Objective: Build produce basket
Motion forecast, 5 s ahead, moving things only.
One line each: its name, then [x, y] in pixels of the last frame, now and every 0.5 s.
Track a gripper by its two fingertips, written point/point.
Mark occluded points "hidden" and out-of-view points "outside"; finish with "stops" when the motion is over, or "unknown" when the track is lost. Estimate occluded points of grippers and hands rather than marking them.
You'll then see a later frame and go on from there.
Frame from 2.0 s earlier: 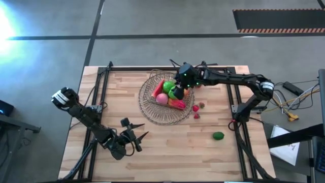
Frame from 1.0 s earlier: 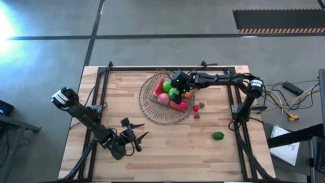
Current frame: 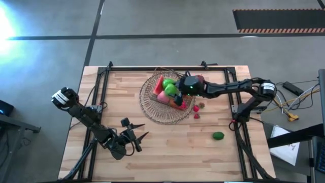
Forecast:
green apple: [171, 90] [173, 90] [174, 92] [176, 94] [178, 98] [180, 101] stops
red-yellow mango: [178, 103] [178, 103] [178, 103] [178, 103] [177, 99] [176, 96] [175, 95] [172, 94] stops
robot's left gripper: [145, 124]/[148, 131] [156, 101]/[159, 108] [167, 83]/[168, 90] [171, 87]/[171, 91] [169, 89]/[169, 90] [169, 91]/[169, 93] [170, 97]/[170, 98] [170, 100]/[170, 101] [170, 97]/[170, 98] [161, 89]/[161, 90] [146, 101]/[146, 102]
robot's right gripper: [168, 93]/[172, 84] [172, 93]/[175, 84] [175, 96]/[177, 86] [176, 97]/[177, 87] [176, 97]/[177, 87] [175, 97]/[178, 88] [180, 98]/[183, 89] [178, 102]/[181, 93] [179, 94]/[182, 85] [181, 89]/[185, 80] [196, 112]/[201, 103]

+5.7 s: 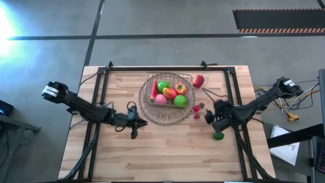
red apple: [198, 81] [198, 81] [198, 81] [198, 81] [199, 81] [201, 81] [202, 81] [201, 77] [201, 73] [195, 74] [182, 81]
robot's right gripper: [206, 110]/[214, 105] [202, 91]/[209, 87] [197, 81]/[206, 78] [193, 78]/[204, 76] [194, 79]/[205, 77] [196, 78]/[207, 77] [197, 81]/[208, 79] [200, 83]/[207, 81] [200, 79]/[208, 76] [190, 78]/[196, 73] [176, 88]/[181, 82]

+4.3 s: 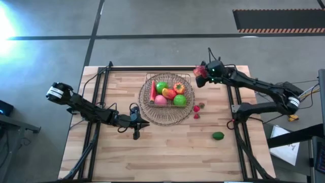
red apple: [200, 71] [187, 78] [176, 84] [176, 84] [177, 85] [174, 83] stops
robot's right gripper: [197, 77]/[204, 73] [179, 86]/[184, 80] [175, 89]/[181, 83] [177, 89]/[184, 82] [181, 88]/[189, 81] [186, 115]/[192, 104] [210, 140]/[215, 129] [220, 142]/[223, 130] [217, 142]/[219, 131] [216, 141]/[217, 134] [190, 139]/[190, 131]

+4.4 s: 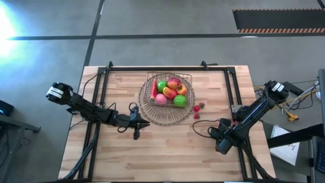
dark green avocado: hidden hidden hidden [172, 94] [170, 99] [170, 100] stops
robot's right gripper: [217, 141]/[218, 133] [196, 142]/[197, 134] [172, 105]/[176, 98] [170, 96]/[173, 91] [168, 102]/[171, 96] [166, 101]/[169, 95] [166, 102]/[169, 94] [175, 99]/[179, 89] [195, 122]/[199, 112] [204, 122]/[208, 113] [199, 120]/[202, 111]

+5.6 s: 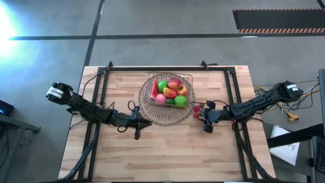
red strawberry: [196, 116] [193, 115] [185, 111] [180, 92] [179, 92] [179, 92] [178, 92] [178, 92] [178, 92] [178, 92] hidden
bright red strawberry: [196, 108] [196, 108] [196, 108] [196, 108] [196, 108] [196, 108] [196, 108] [196, 108] [196, 109] [192, 107] [182, 102]
robot's right gripper: [198, 119]/[199, 116] [198, 118]/[198, 118] [189, 117]/[189, 117] [184, 94]/[184, 94] [177, 94]/[177, 94] [177, 93]/[179, 90] [190, 96]/[192, 92] [204, 106]/[206, 103] [200, 105]/[201, 103] [199, 109]/[199, 109] [194, 110]/[194, 110]

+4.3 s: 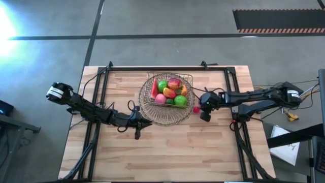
bright red strawberry: [196, 110] [186, 104] [176, 98] [167, 93] [158, 90] stops
robot's right gripper: [200, 108]/[200, 107] [196, 110]/[196, 110] [188, 108]/[188, 108] [167, 88]/[167, 88] [156, 83]/[156, 83] [156, 85]/[156, 85] [156, 85]/[156, 85] [157, 87]/[157, 87] [158, 86]/[160, 81] [174, 96]/[175, 91] [198, 109]/[199, 106]

